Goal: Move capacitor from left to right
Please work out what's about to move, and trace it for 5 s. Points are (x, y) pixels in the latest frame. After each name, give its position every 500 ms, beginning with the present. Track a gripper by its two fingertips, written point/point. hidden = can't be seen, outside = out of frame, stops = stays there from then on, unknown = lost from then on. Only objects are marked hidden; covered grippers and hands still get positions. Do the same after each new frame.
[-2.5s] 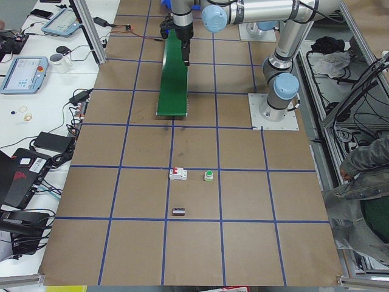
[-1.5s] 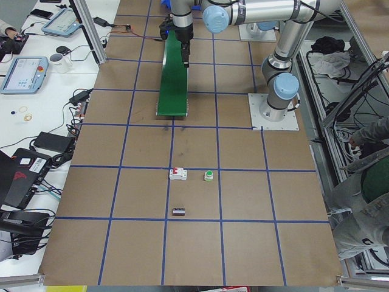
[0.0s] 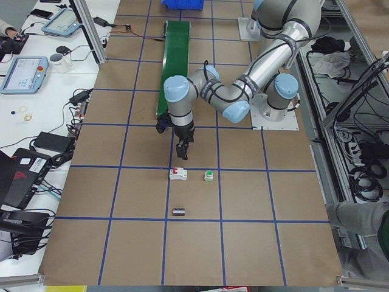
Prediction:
robot's left gripper: (186, 160)/(191, 144) (185, 185)/(191, 169) (186, 202)/(190, 184) (182, 210)/(185, 192) (183, 217)/(186, 198) (181, 219)/(184, 201) (181, 219)/(183, 203) (180, 218)/(182, 205) (180, 218)/(182, 205) (181, 218)/(182, 208) (181, 217)/(182, 211)

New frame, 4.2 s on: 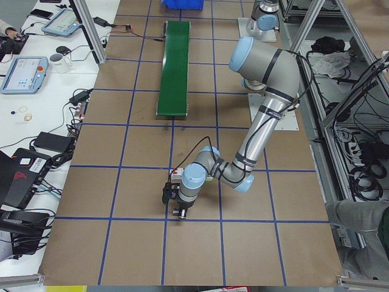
dark cylindrical capacitor: (179, 212) (181, 211) (183, 209) (180, 190) (175, 156) (169, 123) (168, 105) (169, 98) (169, 94) (167, 97) (168, 98)
robot's left gripper: (181, 217)/(182, 206) (181, 217)/(182, 210) (183, 218)/(184, 212) (183, 192)/(184, 186) (173, 163)/(174, 157) (171, 126)/(171, 121) (169, 97)/(170, 92) (175, 95)/(176, 91) (172, 99)/(173, 95) (169, 101)/(170, 97) (169, 101)/(170, 97)

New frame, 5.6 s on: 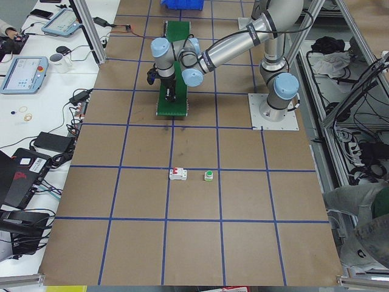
dark cylindrical capacitor: (171, 98) (171, 98) (172, 96) (172, 88) (173, 82) (173, 77) (174, 72) (174, 68) (175, 64) (175, 60) (175, 57)
robot's left gripper: (173, 101)/(174, 97) (173, 103)/(174, 98) (171, 102)/(173, 91) (157, 92)/(161, 81) (160, 91)/(164, 81) (166, 79)/(170, 68) (175, 70)/(180, 59) (178, 65)/(182, 52) stops
robot's right gripper: outside outside outside outside (183, 3)/outside (186, 9)/(186, 1) (183, 13)/(183, 7) (179, 17)/(179, 12) (176, 21)/(176, 16) (176, 25)/(177, 21) (178, 27)/(179, 22)

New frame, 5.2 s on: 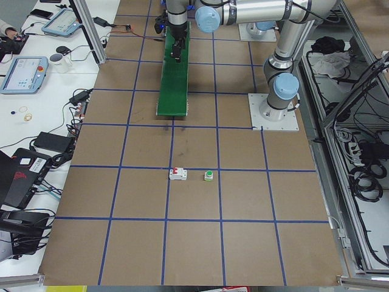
dark cylindrical capacitor: (175, 55) (176, 51) (176, 47) (176, 44) hidden hidden hidden hidden hidden hidden hidden
robot's right gripper: (179, 27)/(179, 23) (180, 28)/(181, 24) (180, 28)/(181, 24) (180, 29)/(181, 25) (180, 30)/(181, 26) (179, 30)/(180, 26) (179, 31)/(180, 28) (177, 33)/(178, 31) (176, 30)/(176, 29) (174, 12)/(174, 10) outside

